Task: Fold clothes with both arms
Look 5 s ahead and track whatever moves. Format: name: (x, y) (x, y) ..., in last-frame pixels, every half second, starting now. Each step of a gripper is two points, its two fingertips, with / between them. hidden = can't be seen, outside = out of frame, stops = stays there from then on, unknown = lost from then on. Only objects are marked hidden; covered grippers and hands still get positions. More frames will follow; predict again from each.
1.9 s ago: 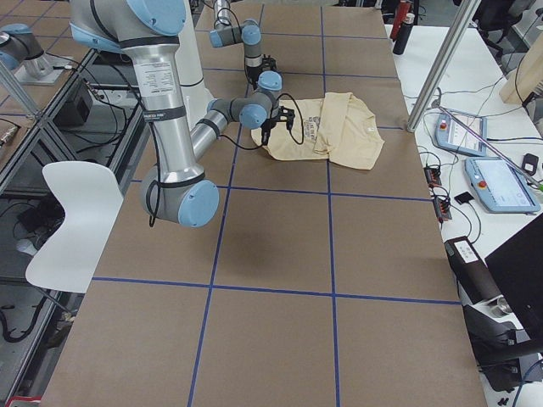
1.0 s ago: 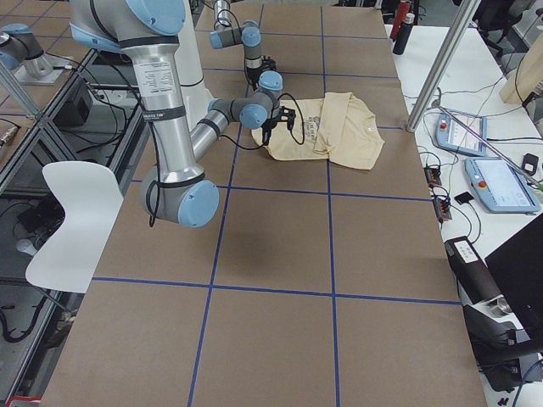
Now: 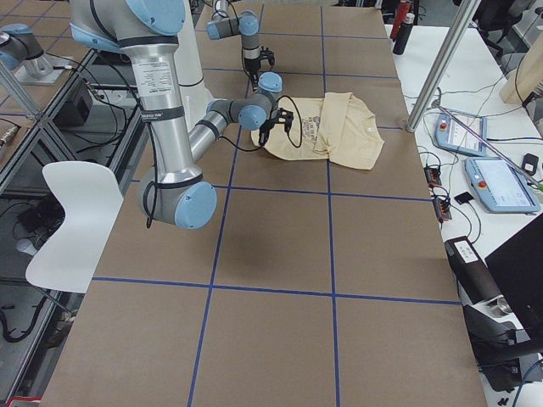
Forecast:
pale yellow T-shirt: (318, 128) (308, 129) (298, 129) (297, 130) (303, 130) (308, 130) (314, 130) (316, 130) stops
robot's left gripper: (255, 92)/(255, 93) (244, 91)/(244, 92) (233, 88)/(233, 88) (239, 84)/(239, 84) (264, 71)/(264, 72) (281, 63)/(281, 63) (298, 72)/(298, 72) (310, 68)/(310, 68) (317, 75)/(317, 75) (326, 89)/(326, 89) (329, 92)/(329, 92)
robot's right gripper: (262, 145)/(262, 145) (238, 145)/(238, 145) (225, 141)/(225, 141) (246, 141)/(246, 141) (264, 140)/(264, 140) (286, 136)/(286, 136) (301, 134)/(301, 134) (314, 134)/(314, 135) (322, 136)/(322, 136) (331, 144)/(331, 144) (335, 151)/(334, 151)

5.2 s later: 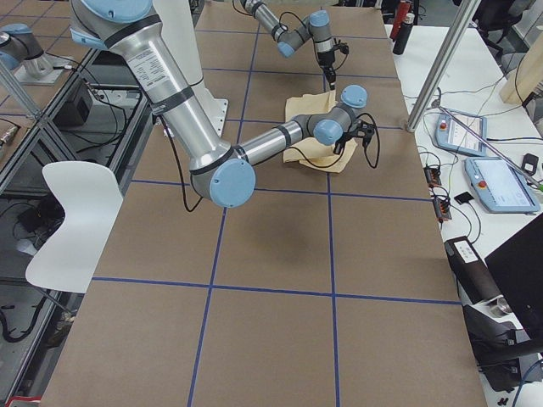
robot's left gripper: (332, 90)/(332, 90) (334, 87)/(334, 87) (335, 87)/(335, 87) (334, 88)/(334, 88) (333, 89)/(334, 89) (332, 90)/(333, 90) (331, 84)/(335, 88) (328, 77)/(333, 81) stops
robot's right gripper: (337, 152)/(337, 153) (340, 155)/(340, 155) (342, 153)/(342, 153) (343, 150)/(343, 150) (342, 150)/(342, 150) (340, 151)/(340, 151) (342, 146)/(339, 156) (332, 134)/(326, 152) (310, 137)/(302, 153) (299, 143)/(291, 159) (291, 149)/(284, 163)

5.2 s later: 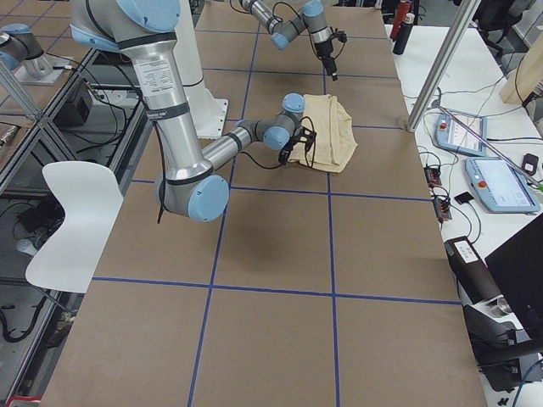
pale yellow T-shirt: (321, 133) (321, 133) (321, 133) (320, 135) (312, 140) (291, 143) (273, 146) (266, 149) (259, 151) stops
robot's left gripper: (330, 75)/(334, 80) (330, 75)/(335, 80) (331, 75)/(335, 80) (331, 75)/(335, 80) (331, 75)/(335, 80) (331, 75)/(336, 80) (331, 75)/(335, 80) (330, 77)/(334, 82) (324, 79)/(328, 83) (300, 88)/(304, 92) (271, 95)/(275, 100)
robot's right gripper: (290, 150)/(283, 164) (287, 154)/(284, 161) (287, 156)/(286, 158) (288, 156)/(288, 156) (277, 159)/(277, 160) (244, 147)/(244, 148) (218, 146)/(218, 146) (204, 152)/(204, 152) (219, 145)/(213, 150) (251, 128)/(241, 142) (271, 128)/(264, 145)

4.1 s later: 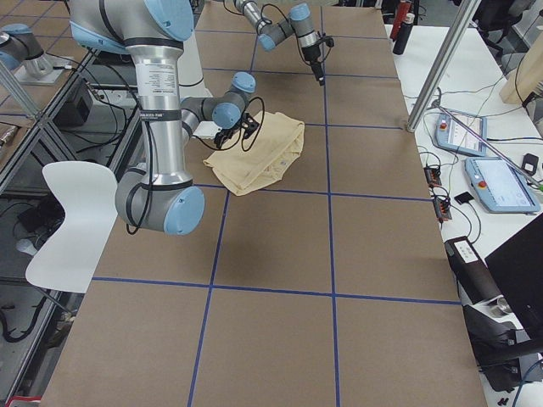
robot's left gripper: (319, 80)/(323, 85) (292, 91)/(296, 94) (266, 97)/(270, 102) (263, 105)/(266, 111) (264, 109)/(266, 114) (264, 110)/(266, 114) (264, 109)/(266, 114) (263, 110)/(265, 115) stops
robot's right gripper: (227, 140)/(218, 148) (257, 127)/(248, 142) (274, 129)/(268, 146) (280, 127)/(275, 144) stops

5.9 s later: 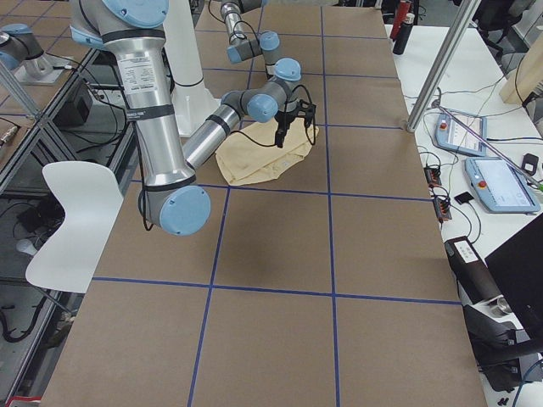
pale yellow T-shirt: (266, 148) (277, 143) (289, 138) (296, 136) (301, 134) stops
robot's left gripper: (284, 110)/(284, 110) (303, 108)/(303, 108) (323, 106)/(323, 106) (334, 110)/(335, 110) (342, 108)/(342, 108) (343, 107)/(344, 108) (339, 97)/(344, 104) (325, 78)/(328, 83) (315, 64)/(318, 69) (312, 61)/(315, 65) (312, 61)/(314, 65)
robot's right gripper: (286, 129)/(280, 147) (287, 130)/(280, 147) (287, 131)/(281, 148) (288, 133)/(281, 150) (288, 133)/(282, 150) (289, 131)/(282, 148) (290, 126)/(285, 143) (288, 124)/(285, 140) (279, 122)/(278, 137) (268, 128)/(268, 141) (267, 134)/(267, 146)

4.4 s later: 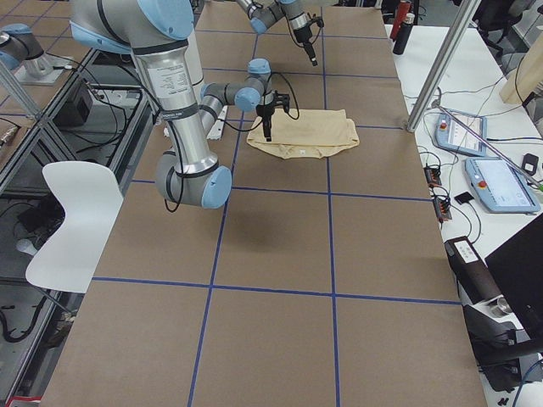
robot's right gripper: (270, 127)/(269, 141) (268, 133)/(268, 145) (265, 137)/(265, 149) (264, 136)/(265, 148) (261, 136)/(261, 148) (258, 138)/(259, 149) (259, 139)/(260, 150) (263, 144)/(264, 155) (263, 146)/(265, 157) (268, 131)/(272, 144) (266, 130)/(272, 141)

